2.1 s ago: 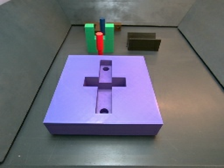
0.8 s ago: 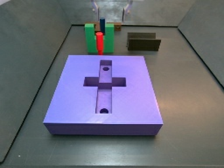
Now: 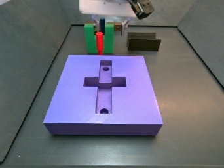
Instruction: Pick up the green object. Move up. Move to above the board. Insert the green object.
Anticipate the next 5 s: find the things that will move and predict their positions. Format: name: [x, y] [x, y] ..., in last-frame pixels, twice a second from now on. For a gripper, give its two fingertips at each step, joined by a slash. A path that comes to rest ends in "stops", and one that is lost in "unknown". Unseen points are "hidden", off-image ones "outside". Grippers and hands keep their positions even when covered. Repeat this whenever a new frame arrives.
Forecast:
green U-shaped block: [100, 39] [100, 39] [100, 39] [100, 38] [101, 37] [102, 37] [103, 36] [102, 16] [101, 1] hidden hidden
gripper: [121, 34]/[99, 33] [121, 37]/[99, 36] [121, 37]/[99, 36] [117, 38]/[103, 37] [115, 38]/[105, 37] [117, 37]/[107, 36] [118, 37]/[108, 36] [118, 23]/[107, 22] outside outside outside

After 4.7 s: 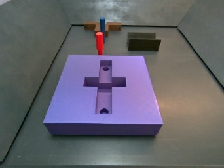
green U-shaped block: hidden hidden [90, 1] [107, 21] [112, 44] [110, 56] [108, 61] [107, 65] [107, 64] [106, 63] [105, 64]
gripper: outside outside outside [139, 19]/[118, 19] [140, 46]/[121, 45] [135, 58]/[118, 57] [133, 63]/[116, 62] [132, 67]/[114, 66] [131, 66]/[114, 66] [130, 64]/[114, 63] [129, 66]/[112, 66]

